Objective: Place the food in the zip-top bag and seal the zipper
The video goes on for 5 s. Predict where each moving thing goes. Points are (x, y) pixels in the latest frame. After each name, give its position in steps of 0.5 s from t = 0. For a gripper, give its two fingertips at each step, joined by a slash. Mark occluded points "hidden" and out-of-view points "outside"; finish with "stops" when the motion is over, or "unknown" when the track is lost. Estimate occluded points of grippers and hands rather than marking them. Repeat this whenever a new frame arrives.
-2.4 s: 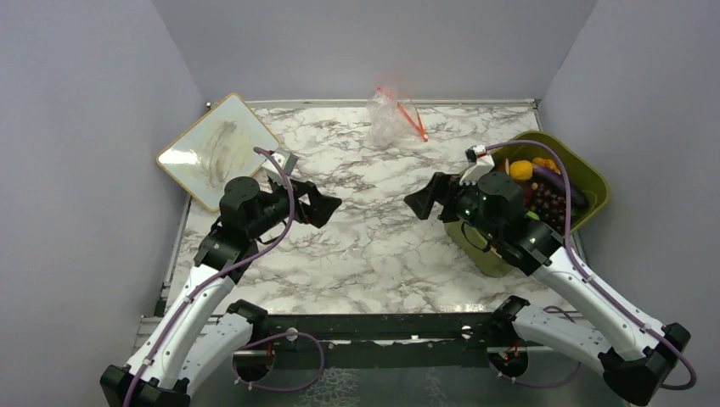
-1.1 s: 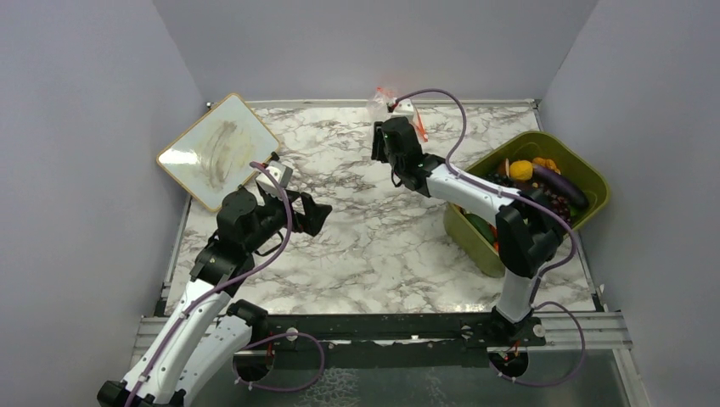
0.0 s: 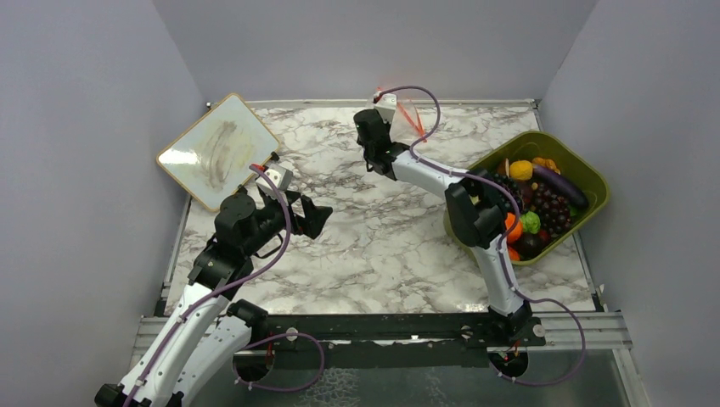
clear zip-top bag with orange zipper: (395, 117) (395, 117) (385, 120) (365, 140) (364, 180) (359, 199) stops
robot's left gripper: (303, 193)/(332, 208) (303, 193)/(332, 208) (304, 196)/(333, 210) (308, 203)/(334, 216) (317, 185)/(341, 193) (324, 172)/(346, 182) (335, 180)/(335, 180) (327, 173)/(327, 173) (339, 178)/(339, 178) (342, 179)/(342, 179) (344, 180)/(344, 180)
robot's right gripper: (365, 130)/(374, 132) (370, 133)/(374, 134) (372, 149)/(374, 149) (379, 156)/(380, 156) (385, 194)/(386, 193) (387, 211)/(387, 210) (391, 212)/(391, 211) (410, 201)/(411, 200) (400, 209)/(414, 195) (386, 192)/(407, 173) (370, 201)/(380, 189)

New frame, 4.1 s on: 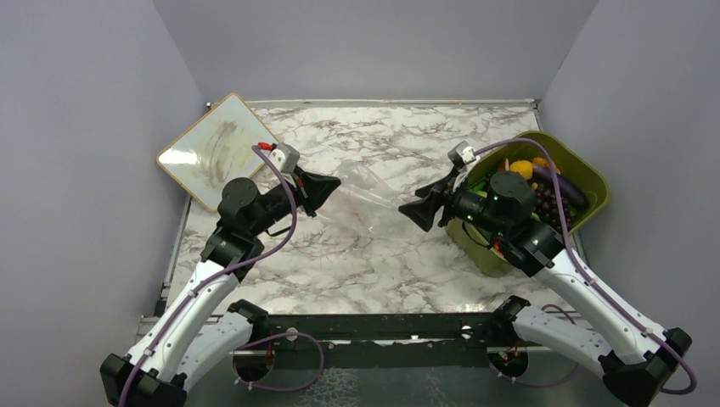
clear zip-top bag with orange zipper: (362, 202) (361, 203) (359, 203) (357, 206) (356, 207) (367, 217) (381, 228) (385, 226) (386, 226) (376, 224) (366, 224)
robot's left gripper: (339, 178)/(339, 178) (342, 179)/(342, 179) (345, 180)/(345, 180) (346, 182)/(346, 182) (346, 182)/(347, 183) (314, 179)/(335, 185) (319, 194)/(340, 196) (327, 211)/(345, 210) (337, 205)/(344, 203) (318, 189)/(318, 189) (320, 174)/(320, 174)
robot's right gripper: (400, 206)/(414, 192) (383, 193)/(404, 174) (370, 201)/(379, 190) (374, 201)/(378, 196) (370, 202)/(370, 201) (391, 209)/(391, 208) (397, 215)/(398, 214) (402, 215)/(403, 213) (400, 218)/(400, 217) (404, 225)/(404, 224) (392, 244)/(398, 222)

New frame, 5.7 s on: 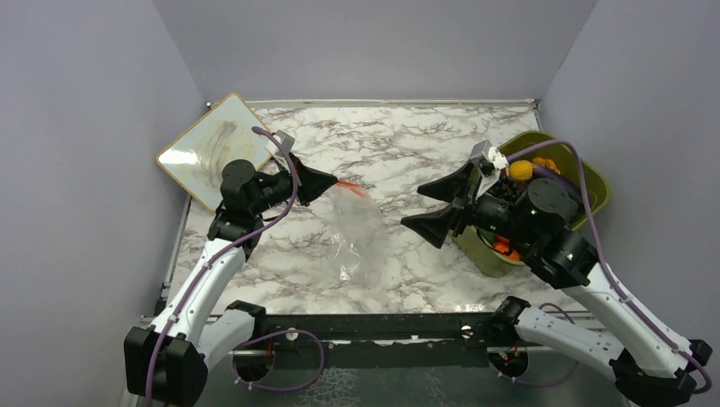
clear zip-top bag with orange zipper: (358, 234) (354, 267) (351, 285) (348, 291) (349, 287) (359, 265) (379, 227) (386, 204) (381, 191) (374, 185) (367, 178)
robot's left gripper: (337, 177)/(337, 177) (362, 211)/(362, 211) (361, 236)/(361, 236) (357, 248)/(357, 248) (357, 248)/(357, 248) (358, 236)/(357, 240) (347, 173)/(360, 211) (322, 156)/(350, 178) (334, 173)/(358, 185) (345, 177)/(368, 186) (347, 174)/(356, 178)
robot's right gripper: (402, 218)/(416, 189) (390, 224)/(400, 202) (388, 227)/(394, 214) (384, 256)/(387, 240) (385, 273)/(384, 253) (393, 265)/(393, 263) (393, 243)/(393, 242) (395, 214)/(396, 214) (385, 194)/(386, 194) (378, 191)/(378, 191) (372, 194)/(372, 194)

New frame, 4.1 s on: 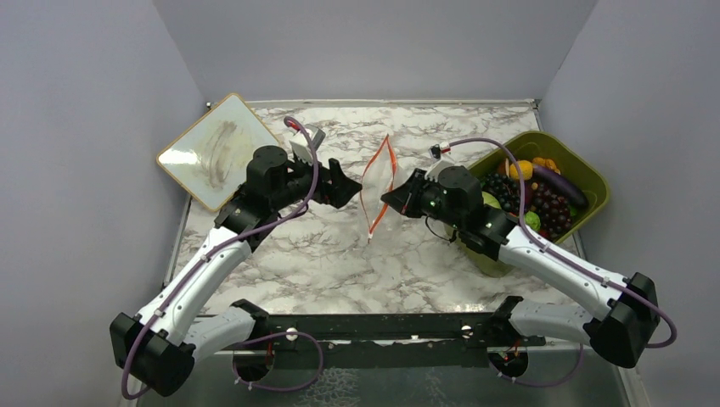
clear zip-top bag with orange zipper: (379, 190) (372, 184) (365, 177) (356, 170) (352, 191) (348, 197) (344, 201) stops
robot's left gripper: (338, 174)/(361, 185) (345, 176)/(368, 186) (349, 175)/(351, 175) (328, 149)/(328, 149) (333, 182)/(333, 182) (338, 188)/(338, 188) stops
robot's right gripper: (383, 196)/(384, 196) (375, 192)/(376, 192) (372, 193)/(373, 193) (380, 195)/(381, 195) (371, 205)/(382, 204) (390, 202)/(408, 203) (433, 187)/(450, 193) (478, 177)/(499, 190) (491, 189)/(519, 212) (502, 207)/(528, 233) (496, 211)/(521, 238)

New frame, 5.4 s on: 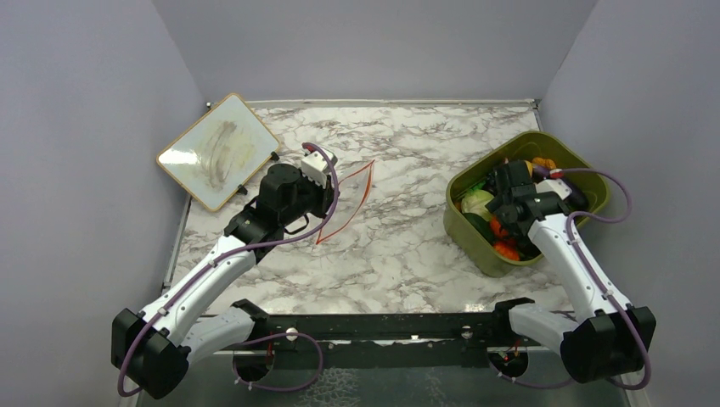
clear zip-top bag with orange zipper: (343, 201) (343, 201) (342, 201) (344, 199) (347, 198) (352, 199) (357, 200) (358, 208) (357, 212) (355, 213) (350, 207)
round orange fruit: (505, 226) (505, 225) (510, 211) (489, 194) (467, 179) (427, 186) (385, 194) (374, 189) (382, 196) (359, 214) (339, 216)
robot's left gripper: (339, 192)/(339, 192) (339, 192)/(339, 192) (338, 191)/(338, 191) (340, 188)/(340, 188) (344, 187)/(344, 187) (353, 190)/(353, 190) (357, 186)/(357, 186) (360, 192)/(360, 192) (365, 193)/(365, 193) (363, 195)/(363, 195) (359, 192)/(359, 192)
robot's right gripper: (499, 212)/(519, 234) (501, 212)/(520, 232) (505, 199)/(526, 217) (486, 178)/(509, 191) (459, 173)/(479, 175) (427, 181)/(443, 178) (370, 196)/(385, 190) (366, 184)/(384, 183) (375, 192)/(395, 195) (368, 198)/(393, 200) (378, 203)/(403, 195)

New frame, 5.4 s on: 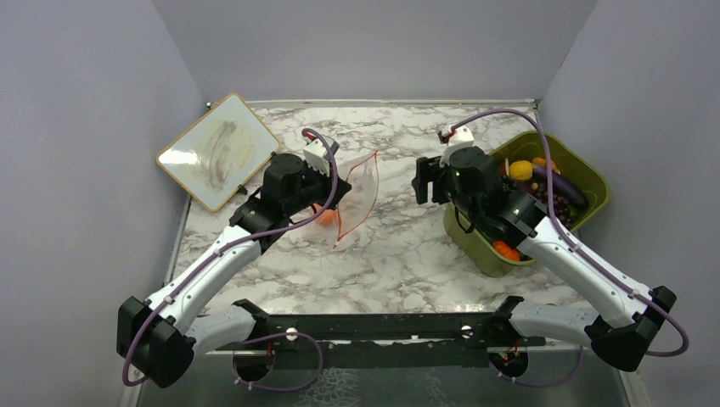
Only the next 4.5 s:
pale green cabbage: hidden (480, 207) (480, 207) (480, 207) (481, 207) (482, 207) (484, 207) (486, 203) (487, 191) (485, 182)
robot's right gripper: (415, 180)/(442, 173) (460, 179)/(490, 183) (484, 184)/(516, 202) (476, 196)/(504, 217) (475, 194)/(500, 217) (479, 196)/(500, 216) (483, 199)/(502, 217) (489, 195)/(509, 212) (498, 184)/(518, 200) (483, 174)/(505, 185)

